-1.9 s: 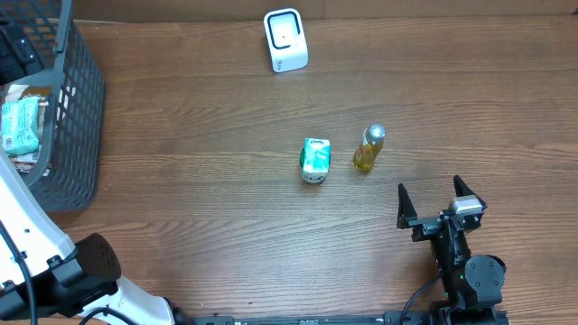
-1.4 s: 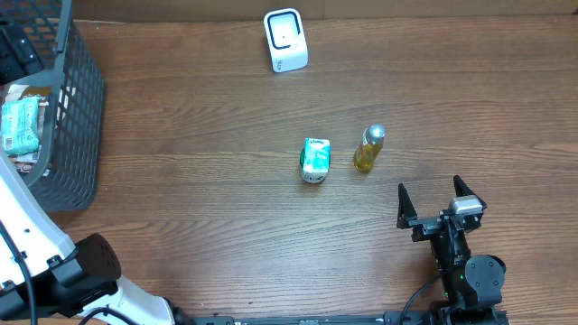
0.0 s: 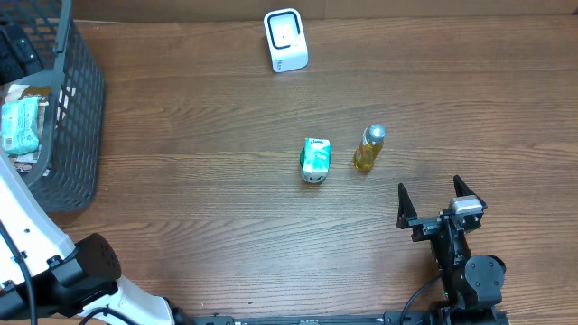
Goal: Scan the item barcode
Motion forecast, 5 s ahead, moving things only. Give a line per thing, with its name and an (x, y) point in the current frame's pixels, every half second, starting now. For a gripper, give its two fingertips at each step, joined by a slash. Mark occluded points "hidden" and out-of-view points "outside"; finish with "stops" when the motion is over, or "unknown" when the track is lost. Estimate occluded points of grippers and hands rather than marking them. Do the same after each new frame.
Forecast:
robot's left gripper: outside/(26, 50) outside/(46, 17) (25, 46)/(68, 31) (28, 59)/(75, 44) (29, 73)/(78, 58) outside/(38, 19) outside/(2, 82) (1, 140)/(48, 126) outside/(47, 121) (13, 130)/(59, 126) (8, 120)/(55, 117)

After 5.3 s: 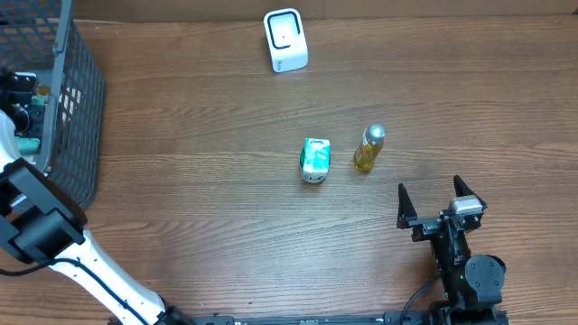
teal wipes packet: (23, 125) (23, 125) (23, 125) (22, 123) hidden hidden (182, 104) (211, 144) (213, 155) (213, 163) (213, 172)
brown and cream snack pouch: (34, 129) (34, 130) (34, 130) (30, 118) (8, 32) (99, 35) (195, 95) (218, 139) (219, 149) (218, 159) (215, 171)
robot's left gripper: (15, 123)/(61, 125) (20, 126)/(62, 129) (27, 128)/(54, 128) (30, 126)/(33, 125) outside (91, 7)/(96, 7) (191, 87)/(194, 86) (214, 132)/(216, 131) (214, 139)/(217, 139) (213, 145)/(216, 144) (195, 159)/(226, 154)

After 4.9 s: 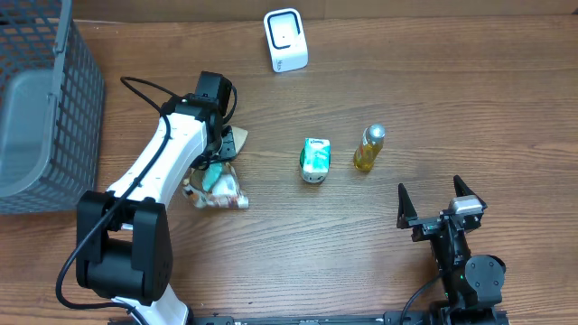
robot's left gripper: (203, 158)/(219, 156) (179, 133)/(225, 127) (164, 103)/(213, 93) (159, 100)/(209, 90) (130, 101)/(178, 85) stops
robot's right gripper: (403, 185)/(452, 177) (403, 185)/(452, 177) (403, 185)/(452, 177) (403, 185)/(452, 177) (403, 185)/(452, 177) (403, 185)/(452, 177) (403, 185)/(452, 177) (399, 186)/(446, 177) (396, 190)/(438, 181) (416, 170)/(464, 162) (413, 142)/(463, 141)

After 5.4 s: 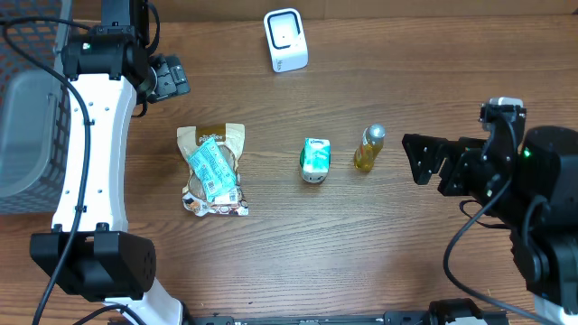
robot's right gripper: (407, 139)/(455, 140) (402, 137)/(449, 140) (401, 137)/(447, 141) (402, 112)/(452, 125) (373, 124)/(423, 128) (363, 129)/(410, 130) (355, 139)/(397, 139) (358, 140)/(389, 139) (353, 138)/(393, 137) stops

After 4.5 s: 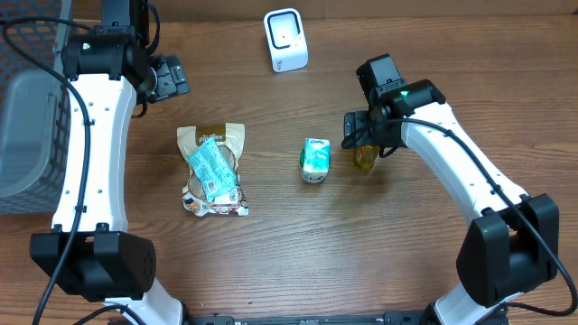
robot's right gripper: (353, 138)/(393, 137) (353, 138)/(392, 137) (354, 138)/(392, 138) (354, 139)/(392, 138) (354, 138)/(392, 138) (354, 140)/(393, 139) (354, 140)/(393, 139) (357, 140)/(391, 139) (359, 140)/(389, 139) (362, 141)/(384, 141) (373, 139)/(386, 139)

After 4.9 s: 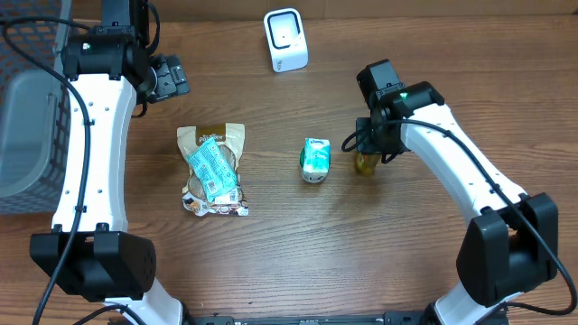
bottle of yellow liquid: (370, 153) (389, 115) (348, 124) (343, 127) (340, 130) (334, 136) (333, 144) (334, 151) (336, 165) (339, 182) (339, 182)
robot's right gripper: (369, 145)/(383, 145) (395, 109)/(408, 112) (363, 117)/(372, 120) (360, 122)/(367, 126) (357, 124)/(365, 128) (353, 128)/(359, 133) (352, 135)/(357, 139) (352, 144)/(357, 147) (353, 155)/(359, 158) (356, 172)/(361, 173) (356, 172)/(361, 172)

